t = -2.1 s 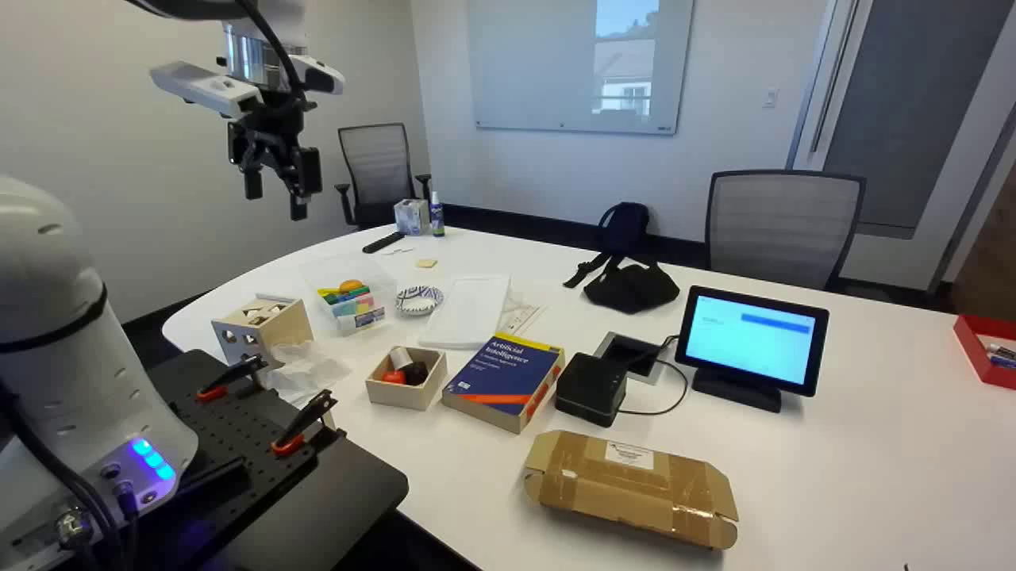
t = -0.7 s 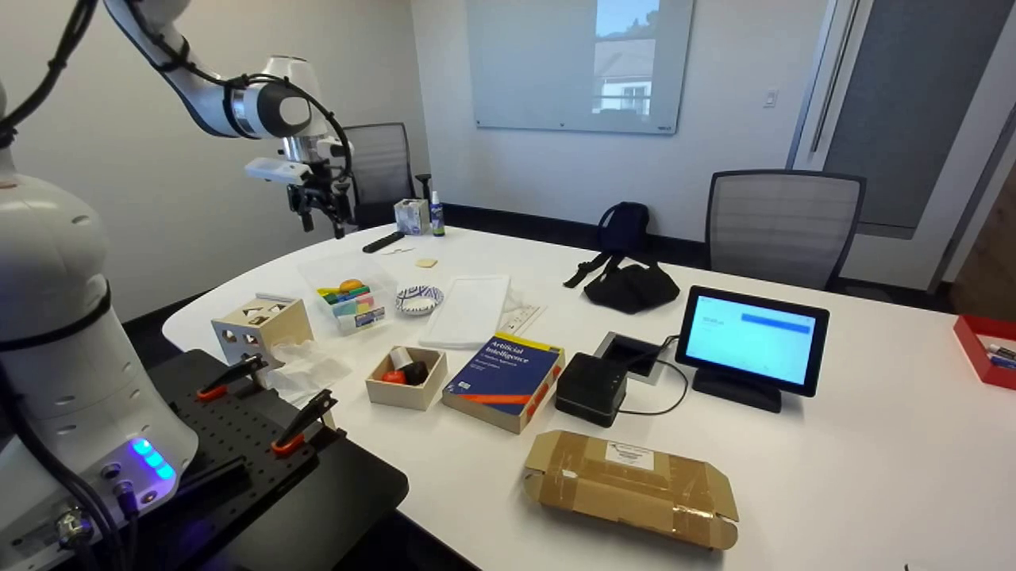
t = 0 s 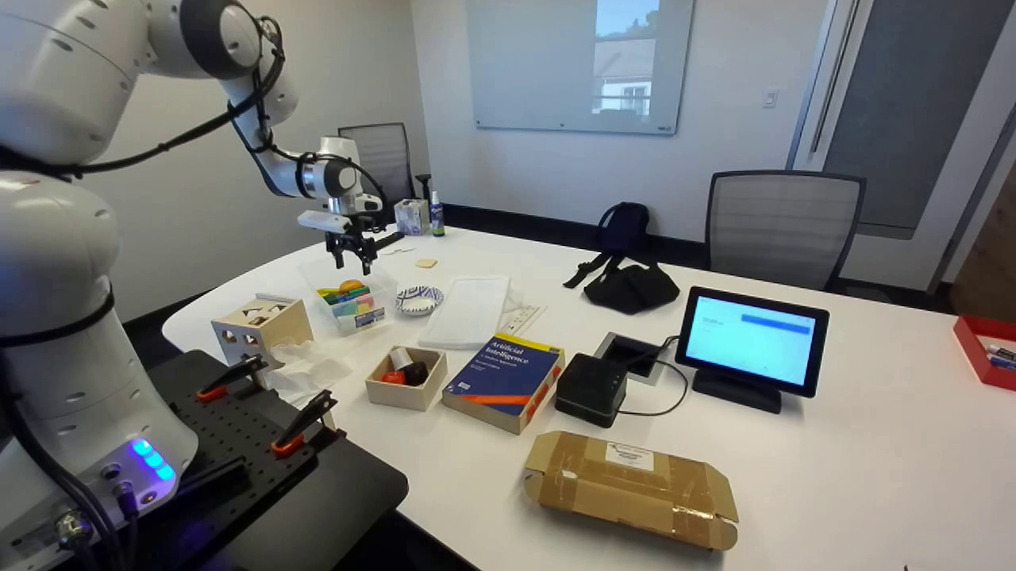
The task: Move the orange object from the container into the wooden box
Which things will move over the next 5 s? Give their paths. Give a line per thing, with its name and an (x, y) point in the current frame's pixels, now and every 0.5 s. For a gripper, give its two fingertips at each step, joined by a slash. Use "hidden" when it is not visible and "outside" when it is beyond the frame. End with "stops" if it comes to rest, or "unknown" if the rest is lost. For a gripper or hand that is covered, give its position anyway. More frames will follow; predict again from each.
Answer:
red-orange block: hidden hidden hidden hidden (364, 290) (374, 283) (388, 273) (402, 264) (398, 288) (389, 323) (383, 357)
gripper: (366, 273)/(341, 267) (373, 291)/(349, 285) (378, 293)/(355, 288) (376, 300)/(366, 298) (374, 298)/(365, 296) (372, 263)/(363, 262) (404, 240)/(399, 239) (410, 258)/(406, 256) (407, 287)/(406, 285) (391, 325)/(393, 324) (384, 367)/(388, 363)

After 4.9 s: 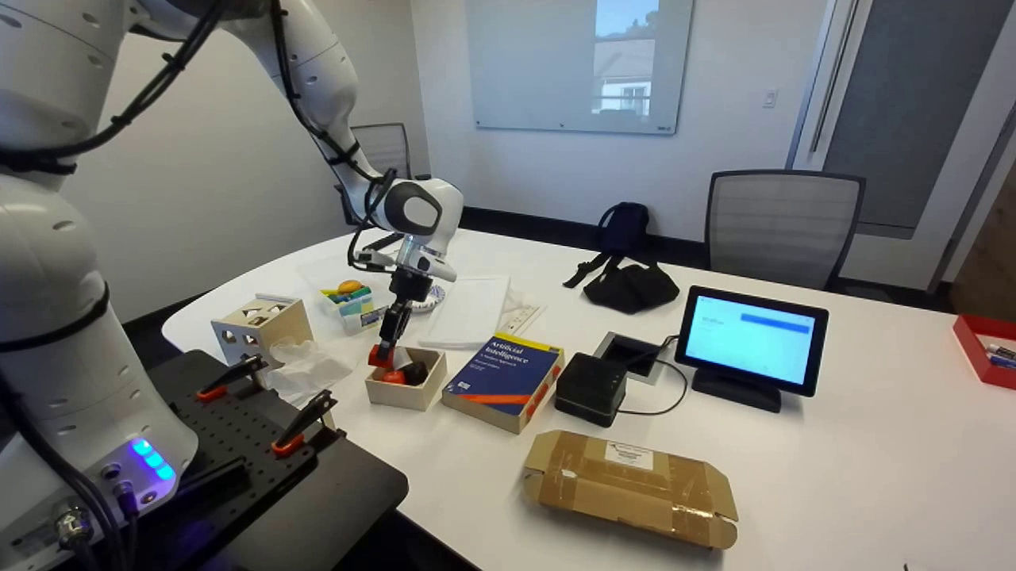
red-orange block: (379, 355) (393, 363) (403, 370) (414, 378) stops
gripper: (383, 359)/(387, 356) (394, 364)/(398, 358) (401, 354)/(404, 345) (385, 330)/(383, 314) (369, 278)/(354, 267) (371, 277)/(351, 269) (379, 292)/(359, 285) (380, 297)/(360, 291) (373, 308)/(361, 304) (370, 304)/(362, 302) (371, 282)/(364, 280)

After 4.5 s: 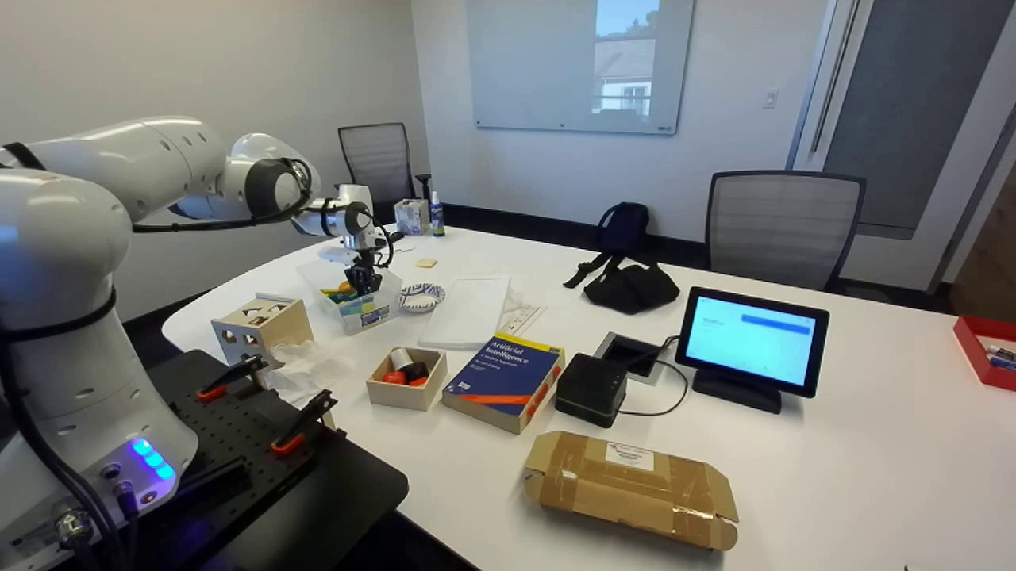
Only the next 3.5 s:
blue cylinder block: hidden hidden hidden (380, 273) (386, 308) (392, 342) (396, 350) (393, 371)
gripper: (370, 303)/(362, 301) (371, 279)/(364, 277) (379, 261)/(372, 259) (387, 279)/(383, 276) (398, 308)/(398, 305) (397, 350)/(400, 347) (400, 360)/(404, 355) (399, 354)/(403, 345)

